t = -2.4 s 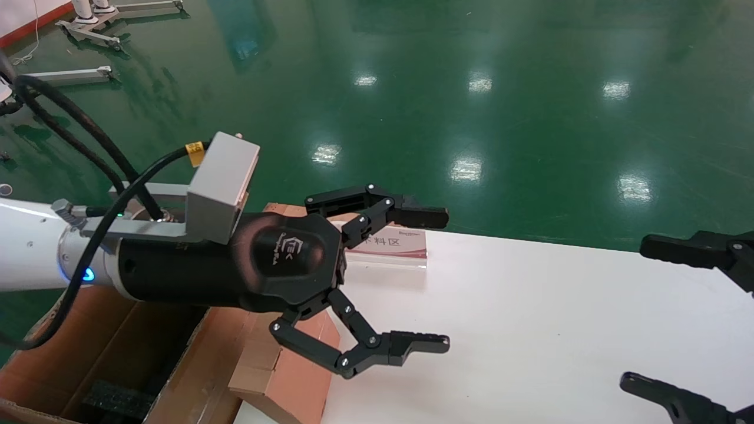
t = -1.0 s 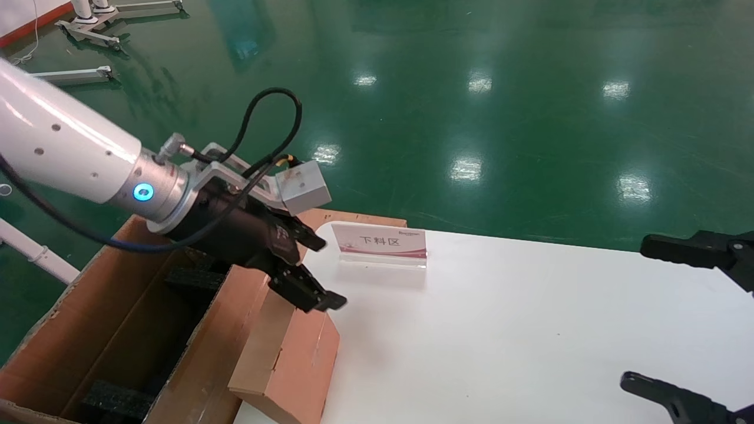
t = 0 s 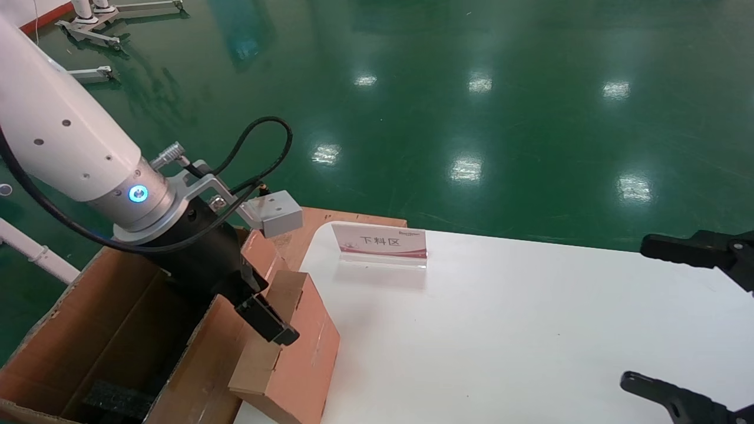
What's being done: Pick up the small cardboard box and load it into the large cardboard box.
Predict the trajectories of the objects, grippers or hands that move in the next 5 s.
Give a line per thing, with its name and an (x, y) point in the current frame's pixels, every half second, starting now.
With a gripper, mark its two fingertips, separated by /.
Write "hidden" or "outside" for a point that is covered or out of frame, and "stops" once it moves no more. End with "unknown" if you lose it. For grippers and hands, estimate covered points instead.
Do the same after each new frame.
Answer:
small cardboard box: (286, 351) (286, 351) (280, 350) (278, 350) (277, 347) (275, 344) (280, 310) (237, 199) (162, 181) (101, 240) (85, 285)
robot's left gripper: (301, 324)/(282, 281) (297, 347)/(278, 303) (286, 350)/(268, 306) (286, 349)/(268, 307) (287, 345)/(272, 313) (285, 337)/(278, 322) (288, 286)/(286, 282) (248, 176)/(246, 173) (171, 164)/(168, 161) (111, 229)/(108, 226) (94, 267)/(91, 265)
robot's right gripper: outside/(749, 285) outside/(749, 285) outside/(749, 285) outside/(748, 286) (730, 415)/(732, 294) (708, 373)/(711, 316) (703, 349)/(704, 335) (703, 345)/(703, 338) (703, 346)/(704, 337) (705, 361)/(707, 325) (720, 398)/(723, 301)

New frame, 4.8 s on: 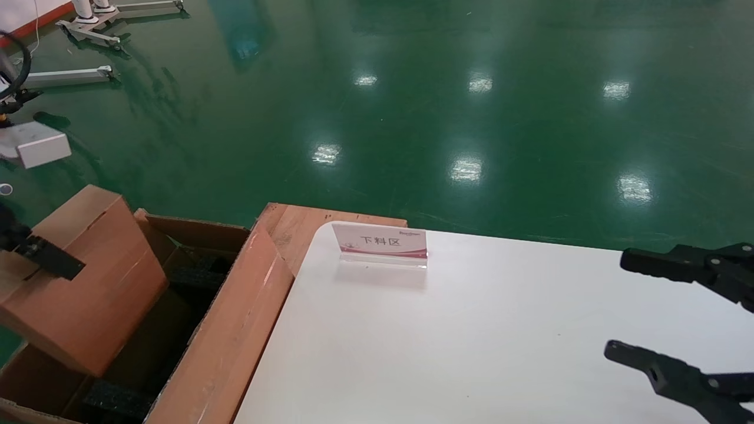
small cardboard box: (78, 280) (96, 292) (110, 302) (106, 307) (105, 314) (106, 326) (110, 333) (118, 336) (141, 343) (164, 350) (168, 351)
robot's left gripper: (95, 257)/(92, 255) (103, 275)/(100, 273) (123, 281)/(120, 280) (110, 283)/(107, 281) (106, 293)/(103, 292) (104, 314)/(101, 312) (104, 318)/(99, 316) (109, 319)/(93, 312) (126, 307)/(98, 291) (186, 249)/(162, 222) (237, 238)/(218, 204)
robot's right gripper: (711, 381)/(714, 311) (736, 423)/(737, 291) outside/(749, 285) stops

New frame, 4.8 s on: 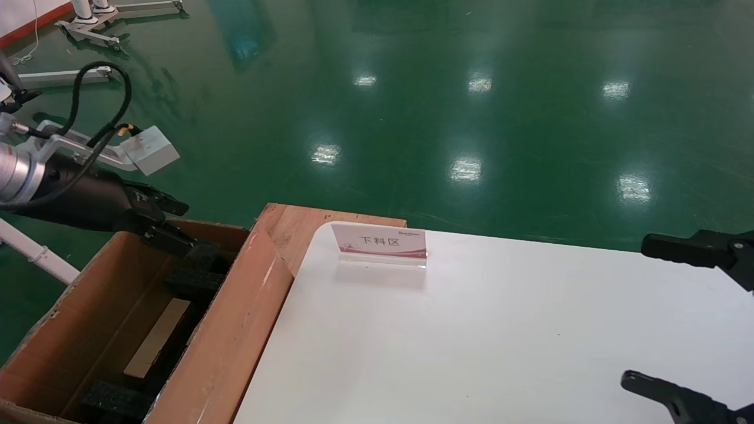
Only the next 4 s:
robot's left gripper: (214, 237)/(194, 205) (285, 248)/(270, 209) (367, 276)/(358, 224) (430, 305)/(424, 232) (445, 320)/(441, 220) (429, 320)/(425, 208) (433, 321)/(429, 211) stops

